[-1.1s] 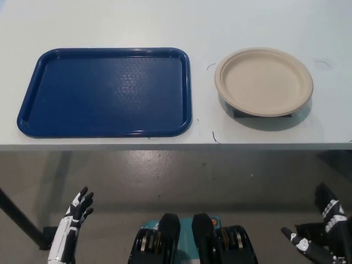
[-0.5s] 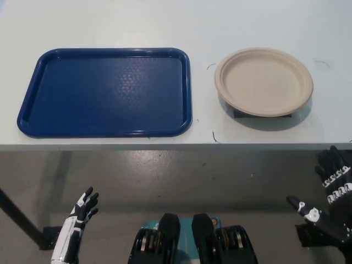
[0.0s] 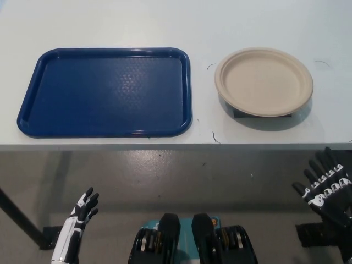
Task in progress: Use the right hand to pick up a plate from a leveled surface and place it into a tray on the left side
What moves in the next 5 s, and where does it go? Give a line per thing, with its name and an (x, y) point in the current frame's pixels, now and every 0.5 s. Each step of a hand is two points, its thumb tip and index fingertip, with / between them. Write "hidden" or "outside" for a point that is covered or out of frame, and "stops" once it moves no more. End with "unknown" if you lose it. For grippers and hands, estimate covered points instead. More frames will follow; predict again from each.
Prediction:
beige paper plate: (264, 82) (264, 82) (264, 82) (264, 82) (264, 82) (264, 82) (264, 82) (264, 82) (264, 82) (270, 73) (267, 82)
left hand: (96, 201)/(92, 188) (99, 202)/(95, 189) (100, 211)/(100, 190) (100, 211)/(101, 191) (101, 211)/(102, 191) (102, 211)/(102, 191) (102, 211)/(103, 190) (102, 210)/(103, 189) (102, 208)/(103, 188) (103, 207)/(104, 186) (103, 204)/(104, 184)
right hand: (293, 184)/(327, 147) (304, 176)/(320, 154) (311, 162)/(314, 139) (308, 144)/(306, 129) (305, 138)/(304, 128) (303, 130)/(302, 124) (296, 123)/(296, 119) (285, 119)/(287, 118) (282, 105)/(283, 111) (282, 99)/(283, 107) (288, 103)/(291, 109)

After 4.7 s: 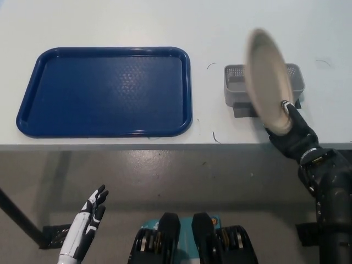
beige paper plate: (269, 82) (266, 81) (237, 44) (192, 41) (144, 52) (132, 65) (106, 79) (103, 81) stops
left hand: (103, 206)/(104, 185) (103, 203)/(104, 183) (105, 200)/(106, 179) (110, 198)/(111, 177) (119, 199)/(120, 178) (129, 201)/(129, 180) (136, 202)/(134, 180) (139, 203)/(138, 182) (141, 204)/(139, 185) (141, 206)/(139, 186) (139, 206)/(139, 189)
right hand: (284, 102)/(285, 109) (291, 103)/(295, 109) (274, 64)/(286, 66) (231, 53)/(246, 53) (179, 59)/(196, 59) (153, 71)/(169, 68) (126, 77)/(150, 69) (150, 72)/(174, 54) (196, 85)/(221, 57) (248, 145)/(277, 105) (264, 227)/(300, 177)

